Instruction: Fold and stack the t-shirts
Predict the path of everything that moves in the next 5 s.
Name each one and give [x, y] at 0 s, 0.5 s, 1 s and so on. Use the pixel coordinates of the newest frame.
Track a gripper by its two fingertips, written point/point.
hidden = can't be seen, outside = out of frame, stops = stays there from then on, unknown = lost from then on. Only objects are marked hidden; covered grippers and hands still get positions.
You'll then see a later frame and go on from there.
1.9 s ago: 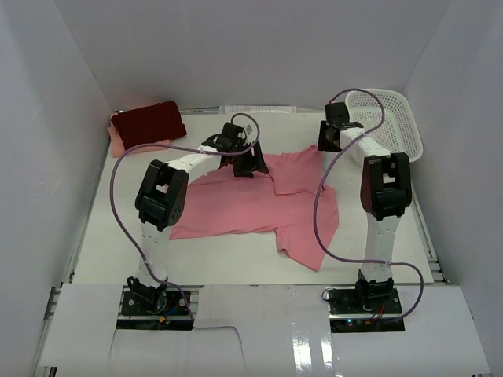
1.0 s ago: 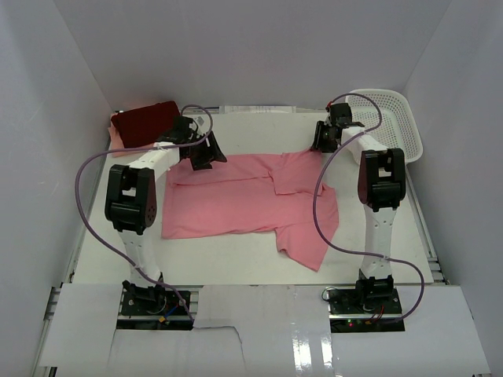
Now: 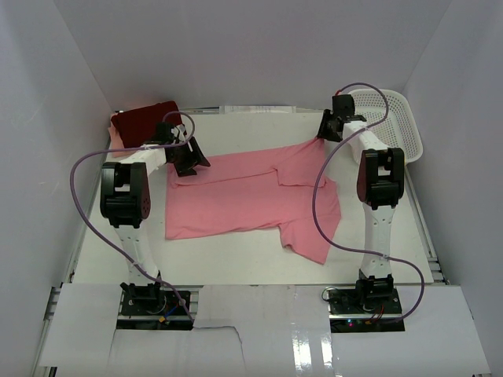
robot's left gripper: [195, 172]/[208, 165] [182, 155]/[198, 146] [163, 198]/[179, 187] [171, 226]/[184, 207] [169, 240]/[183, 219] [159, 234]/[172, 212] [155, 234]/[169, 211] [158, 240]/[171, 217] [164, 242]/[169, 231] [168, 239]/[169, 236] [169, 233]/[169, 233]
robot's right gripper: [321, 136]/[328, 138] [326, 130]/[340, 134] [322, 189]/[336, 192] [312, 239]/[324, 240] [316, 253]/[328, 255] [320, 257]/[331, 259] [322, 257]/[327, 257] [323, 255]/[323, 255] [321, 248]/[321, 248] [322, 248]/[322, 248] [320, 233]/[320, 233]

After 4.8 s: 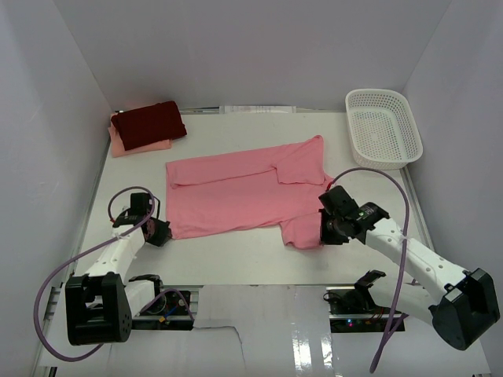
pink t-shirt: [259, 193] [256, 191] [253, 186] [252, 183] [252, 179] [251, 175] stops
robot's left gripper: [170, 236]/[170, 236] [166, 227]/[166, 227] [166, 227]/[166, 227] [165, 211]/[165, 211] [167, 202]/[167, 202] [161, 192]/[161, 192] [158, 179]/[158, 179] [159, 179]/[159, 179] [160, 175]/[160, 175] [161, 176]/[161, 176] [157, 185]/[167, 164]
robot's right gripper: [322, 242]/[322, 242] [322, 214]/[322, 214] [331, 186]/[331, 186] [327, 177]/[327, 177] [327, 159]/[327, 159] [325, 145]/[325, 145] [321, 144]/[321, 144] [320, 134]/[320, 134] [318, 134]/[318, 134] [314, 133]/[314, 133] [308, 126]/[316, 128]

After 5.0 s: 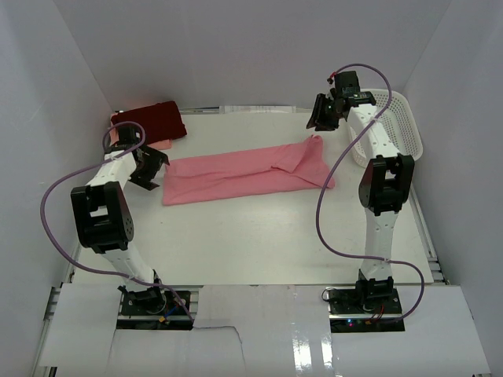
pink t-shirt: [251, 172] [251, 172] [251, 172] [251, 172] [251, 172] [251, 176] [255, 181] stops
robot's left gripper: [158, 184]/[167, 165] [141, 169]/[153, 148] [161, 188]/[177, 172] [178, 184]/[194, 172] [191, 183]/[208, 173] [184, 188]/[203, 179] [177, 197]/[198, 189] [187, 190]/[209, 184] [228, 195]/[249, 194] [238, 184]/[254, 176] [230, 190]/[244, 178]
robot's right gripper: [308, 127]/[316, 129] [313, 131]/[323, 134] [317, 177]/[333, 181] [323, 182]/[337, 185] [329, 182]/[329, 182] [330, 191]/[330, 191] [339, 203]/[340, 203] [338, 187]/[350, 189] [309, 187]/[324, 184] [299, 185]/[310, 181] [297, 190]/[304, 187]

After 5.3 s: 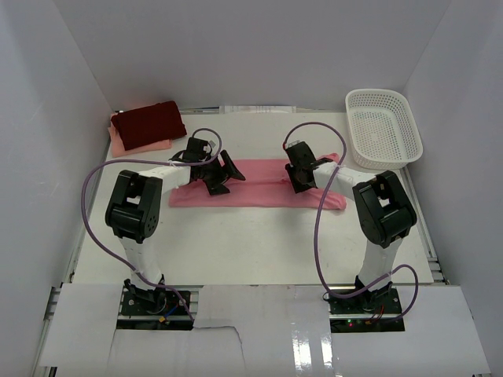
pink t-shirt: [258, 183] [258, 183] [258, 183] [258, 183] [258, 183] [258, 183] [258, 180] [258, 176] [258, 174] [254, 192] [252, 194]
robot's left gripper: [230, 190]/[244, 179] [229, 190]/[244, 179] [229, 190]/[244, 179] [229, 192]/[244, 182] [200, 167]/[216, 155] [193, 156]/[208, 149] [190, 168]/[205, 161] [188, 172]/[203, 165] [202, 198]/[219, 192] [220, 260]/[237, 253] [224, 256]/[243, 246]
robot's right gripper: [300, 187]/[307, 185] [303, 183]/[305, 183] [294, 162]/[295, 161] [288, 154]/[299, 150] [299, 179]/[310, 177] [310, 196]/[310, 196] [317, 200]/[317, 200] [317, 187]/[317, 187] [309, 160]/[309, 160] [289, 141]/[290, 141] [276, 133]/[281, 135]

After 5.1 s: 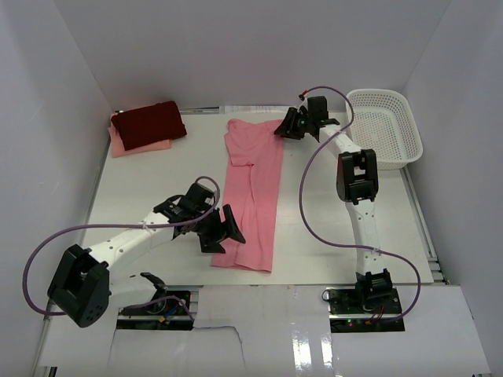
robot's left gripper: [225, 251]/[244, 242] [210, 200]/[227, 188] [208, 237]/[225, 225] [207, 255]/[224, 243] [201, 255]/[218, 241] [202, 262]/[215, 249] [210, 265]/[221, 254] [218, 261]/[218, 261] [229, 269]/[229, 269] [235, 260]/[235, 260] [238, 244]/[238, 244]
robot's right gripper: [276, 132]/[281, 134] [285, 136]/[292, 138] [286, 242]/[295, 245] [269, 269]/[279, 271] [258, 264]/[268, 268] [264, 265]/[264, 265] [264, 264]/[264, 264] [266, 265]/[266, 265] [280, 272]/[280, 272] [285, 268]/[285, 268] [281, 245]/[281, 245]

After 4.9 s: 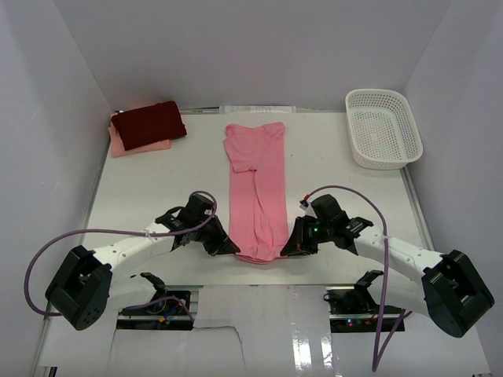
pink t-shirt: [257, 192] [256, 183] [256, 175] [255, 172] [255, 170] [255, 169] stops
robot's left gripper: [239, 251]/[239, 251] [232, 221]/[232, 221] [235, 198]/[235, 198] [232, 180]/[232, 180] [233, 177]/[233, 177] [233, 171]/[233, 171] [234, 164]/[234, 164] [233, 161]/[233, 161] [231, 163]/[240, 154] [222, 149]/[232, 139] [218, 157]/[230, 152]
robot's right gripper: [282, 253]/[282, 253] [279, 230]/[279, 230] [277, 200]/[277, 200] [276, 188]/[276, 188] [275, 179]/[275, 179] [276, 174]/[276, 174] [275, 168]/[275, 168] [275, 166]/[275, 166] [274, 161]/[280, 163] [273, 150]/[281, 152] [280, 165]/[289, 167]

